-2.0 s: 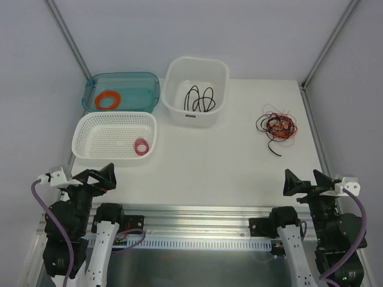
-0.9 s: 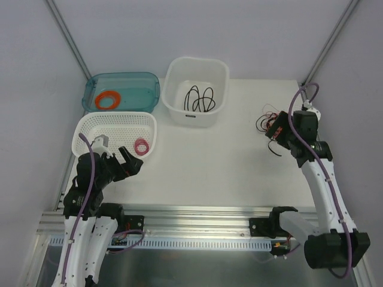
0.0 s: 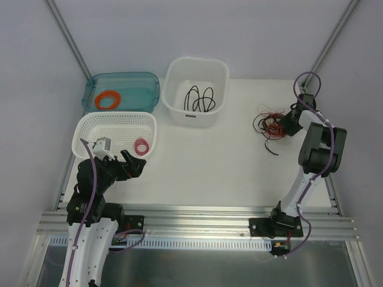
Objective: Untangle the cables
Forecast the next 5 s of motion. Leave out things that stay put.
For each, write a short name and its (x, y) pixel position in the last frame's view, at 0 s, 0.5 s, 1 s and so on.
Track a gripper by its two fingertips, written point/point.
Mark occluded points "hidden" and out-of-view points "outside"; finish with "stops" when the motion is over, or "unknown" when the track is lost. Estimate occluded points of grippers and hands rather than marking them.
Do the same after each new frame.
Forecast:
black and red cable tangle: (272, 127) (238, 147) (213, 174) stops
thin pink wire: (275, 124) (236, 144) (209, 172) (209, 173) (209, 174) (207, 167) (200, 154) (167, 119) (169, 117) hidden (104, 130)
thin orange wire: (275, 125) (240, 145) (215, 172) stops
thin orange wire: (276, 126) (241, 146) (217, 173) (217, 174) (218, 174) (218, 173) stops
robot's left gripper: (127, 162)/(144, 159) (131, 163)/(149, 161) (146, 168)/(161, 167) (167, 170)/(186, 167) (193, 171)/(209, 168) (200, 169)/(201, 169) (201, 135)/(201, 135) (164, 81)/(165, 82) (166, 84)/(167, 84) (119, 77)/(119, 77) (93, 102)/(93, 102)
robot's right gripper: (280, 127)/(285, 133) (248, 143)/(248, 143) (217, 167)/(222, 165) (218, 158)/(237, 153) (232, 162)/(253, 161) (221, 163)/(239, 163) (223, 168)/(240, 171) (229, 167)/(246, 172) (236, 160)/(255, 162) (243, 164)/(263, 164) (244, 167)/(264, 166)

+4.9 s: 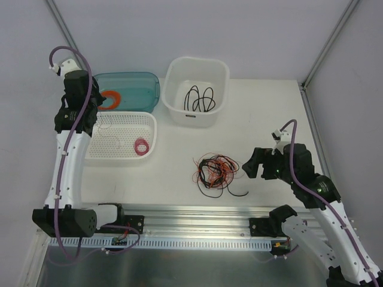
black and red cable tangle: (215, 173) (215, 173) (215, 173) (215, 173) (215, 173) (215, 173) (217, 171) (221, 168) (232, 166) (236, 166) (236, 167)
thin pink wire: (105, 128) (102, 136) (101, 142) stops
thin orange wire: (217, 170) (217, 170) (217, 170) (217, 170) (217, 170) (217, 170) (216, 166) (215, 158) (207, 140) (184, 125) (163, 113)
thin orange wire: (220, 171) (220, 171) (220, 171) (220, 171) (220, 171) (220, 171) (221, 169) (226, 166) (238, 165) (243, 166) (244, 166)
robot's left gripper: (94, 94)/(95, 93) (92, 126)/(103, 118) (125, 121)/(145, 113) (181, 149)/(199, 153) (196, 148)/(207, 154) (204, 159)/(205, 159) (204, 147)/(204, 147) (202, 134)/(202, 135) (175, 106)/(176, 106) (139, 81)/(140, 81) (105, 62)/(106, 62)
robot's right gripper: (244, 166)/(263, 165) (244, 170)/(263, 169) (240, 169)/(259, 168) (236, 171)/(254, 172) (234, 171)/(253, 171) (229, 170)/(246, 173) (225, 168)/(237, 173) (233, 173)/(234, 174) (254, 173)/(254, 173) (259, 176)/(260, 176) (260, 177)/(260, 177)

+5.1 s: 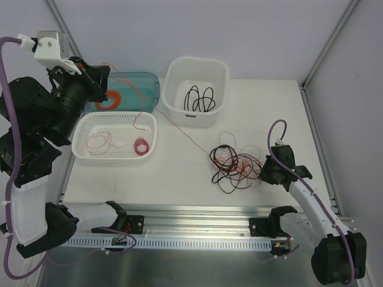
thin orange wire: (157, 110) (194, 168) (194, 177) (189, 171) (188, 169) (191, 169) (181, 152) (169, 160) (170, 166) (170, 175) (174, 179)
robot's left gripper: (109, 65)/(110, 65) (178, 133)/(178, 133) (187, 159)/(202, 164) (204, 183)/(216, 192) (211, 190)/(212, 190) (210, 182)/(210, 182) (185, 140)/(185, 140) (171, 121)/(172, 121) (176, 156)/(176, 156) (175, 168)/(183, 169) (180, 176)/(189, 178)
robot's right gripper: (259, 177)/(260, 177) (253, 174)/(259, 176) (246, 171)/(262, 175) (244, 169)/(263, 173) (243, 167)/(260, 171) (237, 169)/(252, 173) (249, 173)/(249, 173) (257, 174)/(258, 175) (252, 172)/(262, 176) (249, 170)/(262, 174) (248, 169)/(261, 174)

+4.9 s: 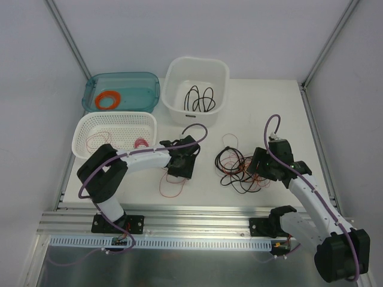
thin orange wire: (174, 179) (175, 180) (176, 178) (196, 158) (192, 137) (188, 147) (187, 159) (186, 159) (186, 159) (186, 158) (183, 112)
robot's left gripper: (179, 176)/(189, 178) (184, 178)/(187, 179) (187, 177)/(187, 177) (194, 144)/(194, 144) (184, 94)/(185, 94) (185, 144)/(186, 144) (189, 159)/(191, 159) (178, 161)/(188, 161) (179, 160)/(184, 159) (180, 160)/(181, 160) (181, 109)/(181, 109)

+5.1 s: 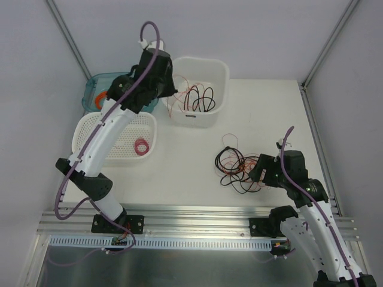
thin orange wire: (181, 96) (152, 79) (134, 84) (136, 98) stops
thin orange wire: (250, 169) (250, 169) (250, 169) (250, 169) (250, 169) (251, 169) (252, 169) (253, 169) (244, 169) (235, 169) (224, 175)
robot's left gripper: (172, 87)/(173, 87) (139, 64)/(140, 64) (128, 76)/(128, 76) (130, 96)/(140, 92) (120, 88)/(140, 81) (154, 141)/(174, 141) (155, 156)/(174, 160) (158, 152)/(177, 157) (158, 152)/(177, 157) (156, 150)/(174, 156) (160, 159)/(177, 164)
robot's right gripper: (250, 174)/(267, 177) (250, 173)/(267, 176) (250, 173)/(269, 176) (250, 172)/(269, 176) (250, 167)/(269, 170) (252, 168)/(262, 170) (243, 167)/(250, 169) (247, 153)/(247, 153) (250, 97)/(250, 97) (198, 146)/(198, 146) (191, 169)/(207, 162)

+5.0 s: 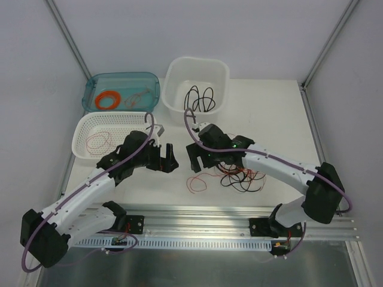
black and red cable tangle: (240, 168) (240, 168) (240, 168) (239, 168) (233, 166) (211, 161) (200, 159) (198, 159) (200, 159) (227, 158) (253, 156)
thin orange wire: (223, 176) (223, 176) (223, 176) (222, 171) (215, 150) (192, 142) (186, 134) (181, 130) (175, 128) (176, 123) (183, 121)
robot's left gripper: (161, 160)/(178, 164) (198, 157)/(218, 163) (223, 159)/(237, 162) (224, 155)/(224, 155) (189, 124)/(190, 124) (176, 109)/(177, 109) (182, 92)/(183, 92) (181, 93)/(182, 93) (165, 88)/(166, 88) (138, 83)/(139, 83) (112, 80)/(113, 80)
robot's right gripper: (193, 167)/(210, 160) (249, 152)/(270, 157) (259, 163)/(279, 172) (257, 164)/(277, 173) (256, 163)/(276, 172) (252, 162)/(271, 170) (223, 163)/(240, 166) (204, 154)/(220, 157) (205, 154)/(209, 155) (249, 155)/(249, 155) (277, 160)/(277, 160)

